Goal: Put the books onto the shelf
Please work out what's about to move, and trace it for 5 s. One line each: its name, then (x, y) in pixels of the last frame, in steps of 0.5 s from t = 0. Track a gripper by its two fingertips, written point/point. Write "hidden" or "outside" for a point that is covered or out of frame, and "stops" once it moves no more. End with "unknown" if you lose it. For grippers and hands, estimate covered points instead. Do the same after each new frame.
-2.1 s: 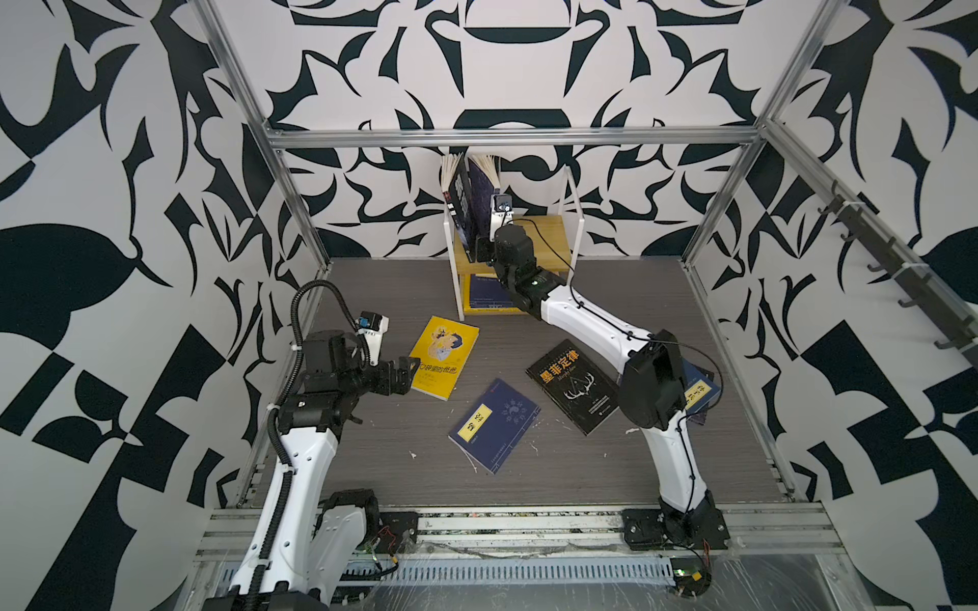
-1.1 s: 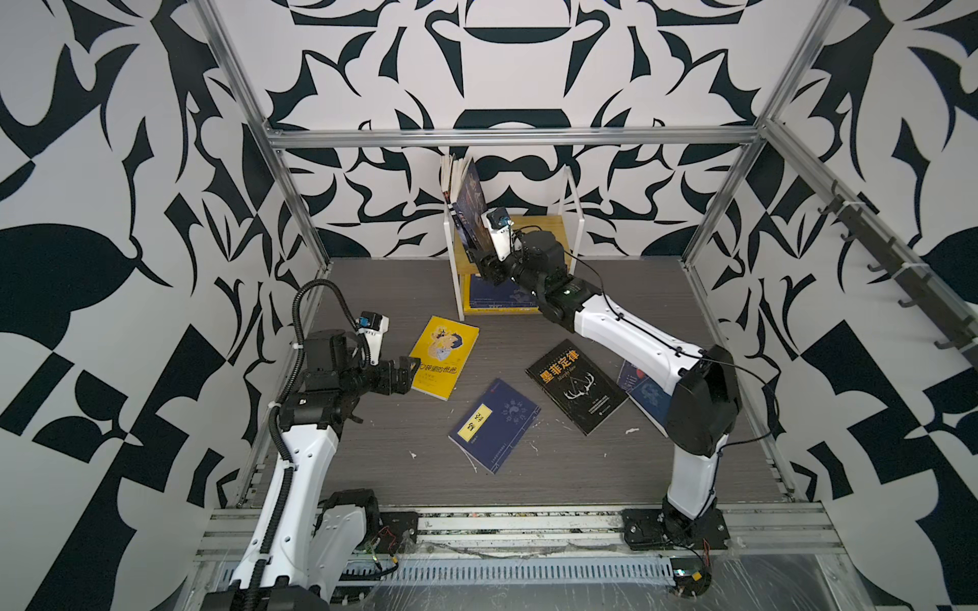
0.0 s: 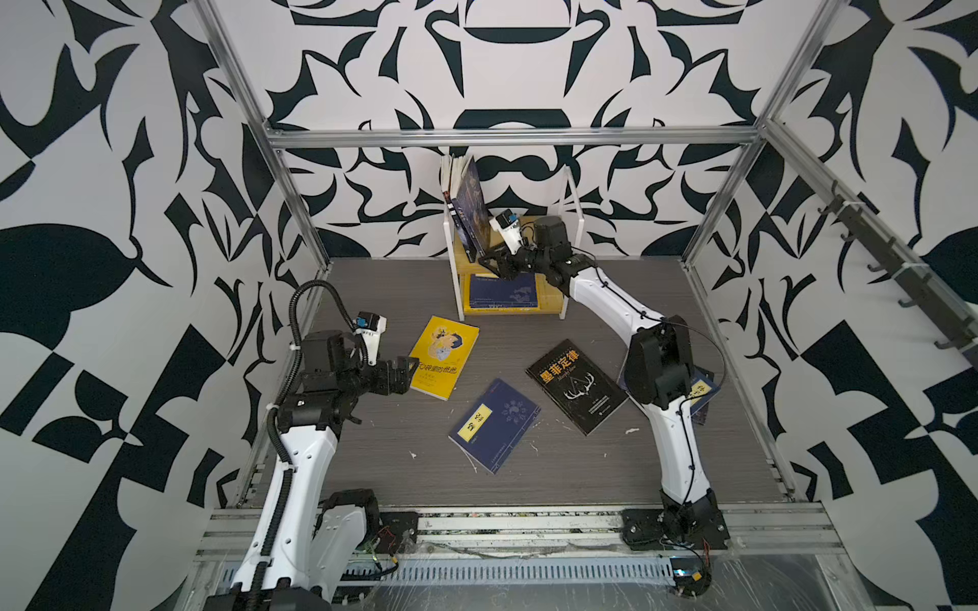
robot's left gripper: (379, 355)/(417, 361) (379, 355)/(417, 361) (379, 355)/(417, 361) (379, 355)/(417, 361) (379, 355)/(418, 361) (379, 355)/(418, 361) (379, 355)/(417, 361) (379, 355)/(417, 361) (388, 357)/(425, 363) (422, 364)/(451, 370) (454, 390)/(478, 394)
robot's right gripper: (477, 261)/(486, 253) (471, 258)/(480, 249) (484, 252)/(490, 247) (505, 221)/(505, 221) (492, 224)/(493, 224) (483, 227)/(483, 227) (477, 230)/(478, 230) (483, 229)/(483, 228) (512, 242)/(522, 237) (522, 371)/(538, 348) (533, 452)/(537, 420)

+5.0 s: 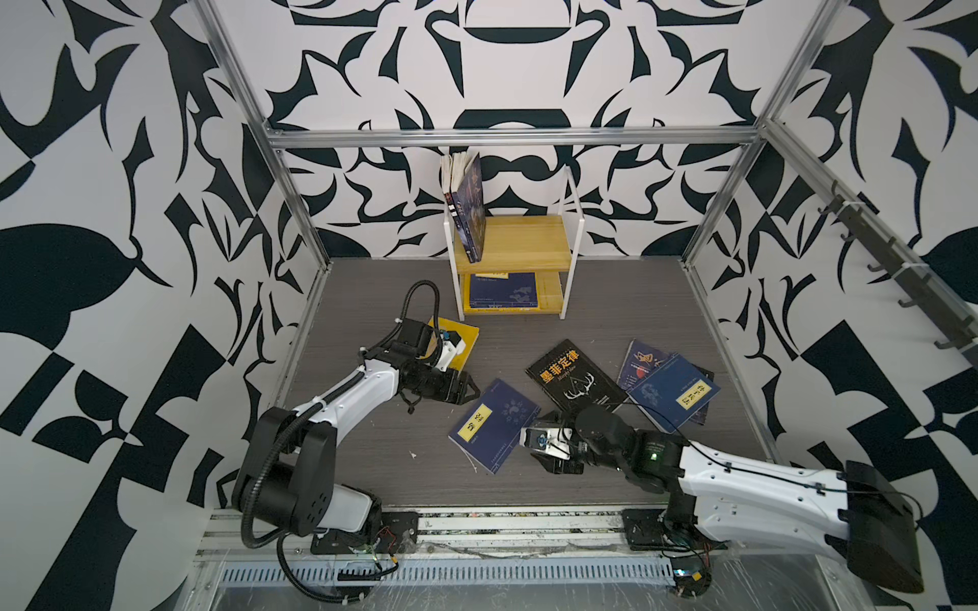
blue book with yellow label: (494, 425) (494, 425) (497, 425) (499, 422) (503, 417) (506, 412) (502, 405) (502, 396) (508, 400) (515, 405) (501, 405)
robot's left gripper: (455, 390)/(478, 394) (462, 403)/(485, 402) (472, 411)/(481, 411) (477, 406)/(478, 406) (482, 401)/(483, 401) (483, 396)/(484, 396) (483, 390)/(485, 390) (494, 410)/(495, 410) (493, 413)/(494, 413) (475, 413)/(481, 414) (430, 367)/(454, 368)
robot's right gripper: (533, 452)/(537, 420) (531, 457)/(532, 425) (525, 451)/(522, 421) (518, 443)/(513, 416) (518, 435)/(515, 408) (520, 430)/(518, 404) (508, 415)/(509, 390) (504, 391)/(509, 367) (513, 401)/(516, 373) (520, 412)/(518, 391) (519, 394)/(519, 393)

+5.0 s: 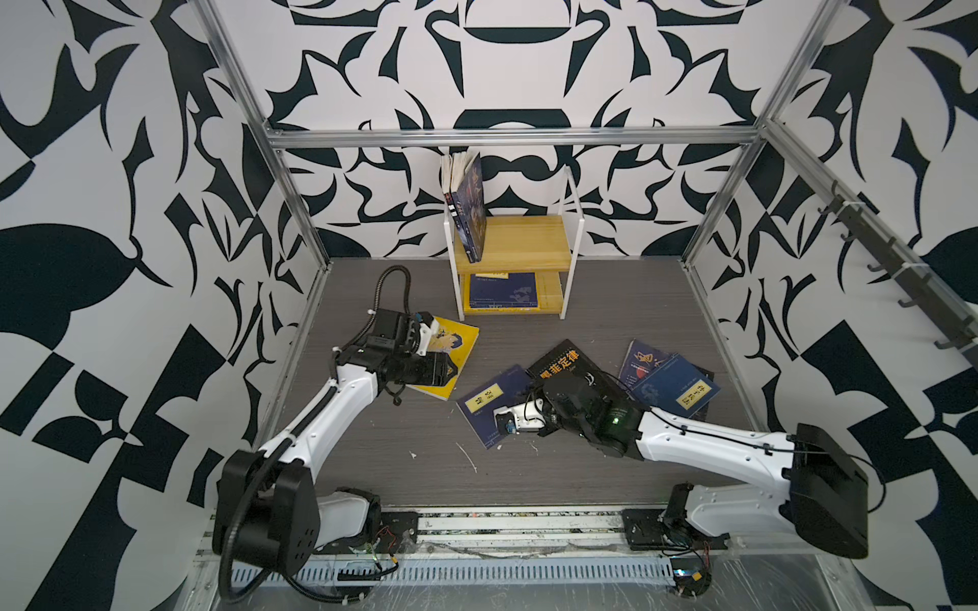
blue book with yellow label: (501, 405) (501, 406) (501, 406) (501, 403) (500, 397) (494, 391) (497, 385) (496, 375) (495, 365) (503, 318) (509, 295)
robot's left gripper: (434, 370)/(457, 371) (422, 365)/(449, 369) (457, 390)/(482, 394) (466, 398)/(484, 400) (479, 397)/(482, 397) (481, 388)/(482, 388) (483, 381)/(485, 381) (474, 377)/(480, 374) (411, 355)/(441, 350) (372, 356)/(410, 351) (369, 352)/(408, 348)
robot's right gripper: (519, 395)/(519, 395) (524, 416)/(521, 396) (529, 433)/(524, 406) (519, 426)/(516, 401) (516, 422)/(515, 397) (529, 425)/(530, 386) (518, 415)/(521, 382) (512, 394)/(512, 393) (522, 381)/(522, 380) (521, 328)/(521, 327) (524, 300)/(524, 300)

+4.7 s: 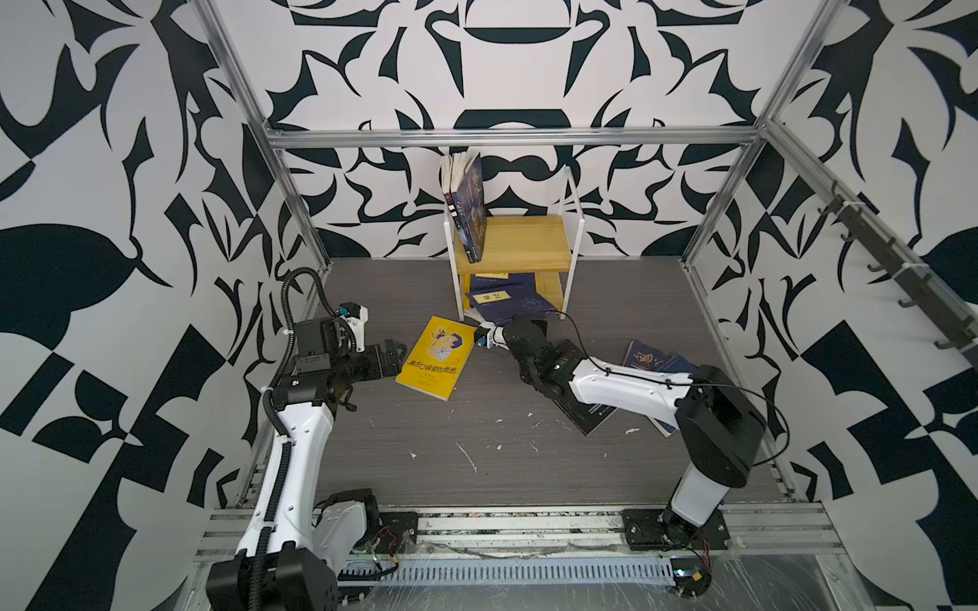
robot's right gripper: (526, 314)/(526, 314) (517, 307)/(516, 306) (514, 301)/(514, 300) (509, 322)/(510, 302) (511, 334)/(511, 307) (506, 334)/(504, 312) (503, 323)/(502, 307) (501, 313)/(502, 304) (496, 306)/(499, 297) (508, 307)/(512, 288) (510, 309)/(514, 295)

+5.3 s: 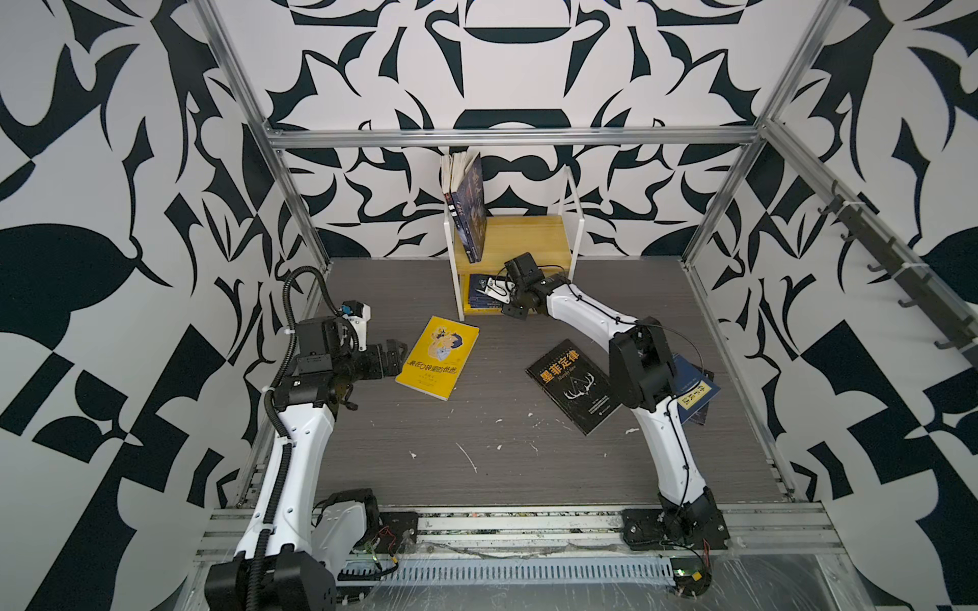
yellow book: (437, 357) (437, 357) (437, 357) (437, 357) (437, 357) (444, 359) (451, 358) (454, 354) (454, 357) (461, 367) (454, 357)
robot's left gripper: (366, 350)/(405, 348) (366, 351)/(405, 348) (384, 357)/(419, 352) (401, 350)/(434, 343) (400, 356)/(430, 347) (417, 381)/(442, 369) (425, 380)/(443, 370) (428, 380)/(443, 371) (429, 380)/(443, 371) (406, 371)/(434, 355) (405, 347)/(431, 334)
robot's right gripper: (504, 304)/(507, 295) (503, 310)/(507, 296) (521, 318)/(540, 299) (537, 363)/(563, 360) (483, 365)/(504, 371) (470, 363)/(489, 371) (465, 356)/(479, 362) (461, 346)/(471, 351) (460, 353)/(467, 356) (472, 367)/(473, 367) (470, 354)/(470, 354)

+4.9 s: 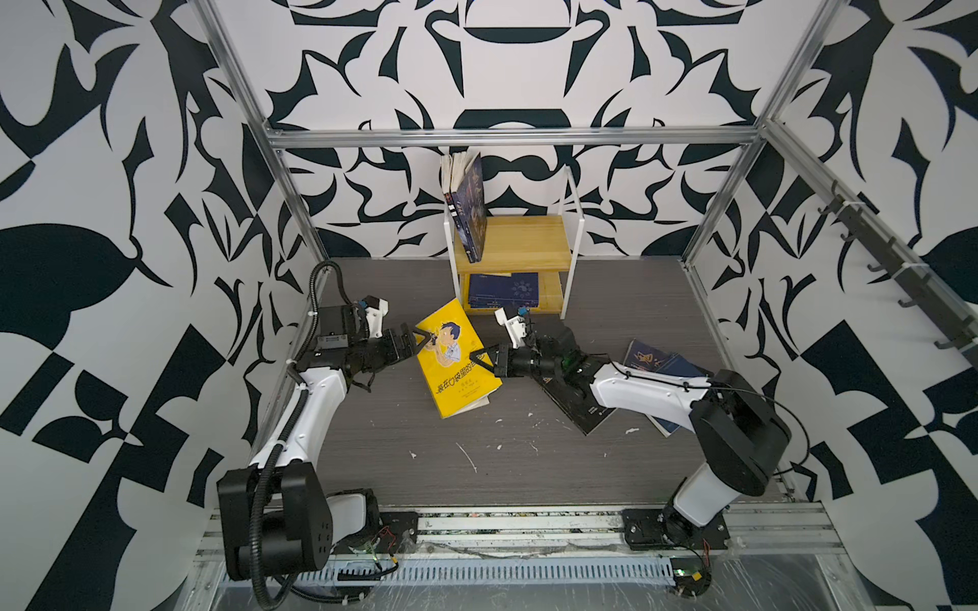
yellow book: (457, 359) (446, 351) (439, 357) (428, 353) (429, 351) (448, 346) (458, 351) (464, 336) (468, 334) (454, 349) (452, 350)
robot's left gripper: (401, 349)/(428, 336) (419, 335)/(429, 328) (415, 333)/(418, 330) (401, 333)/(404, 329) (401, 332)/(404, 328) (394, 336)/(409, 310) (414, 342)/(423, 317) (412, 343)/(423, 318) (416, 344)/(429, 319) (421, 340)/(424, 334) (418, 338)/(420, 334)
robot's right gripper: (471, 359)/(472, 359) (466, 354)/(467, 354) (471, 359)/(488, 357) (417, 369)/(451, 346) (410, 381)/(438, 355) (463, 367)/(465, 365) (481, 368)/(482, 366) (485, 353)/(486, 352) (486, 355)/(486, 353) (475, 367)/(475, 365) (444, 365)/(450, 348)

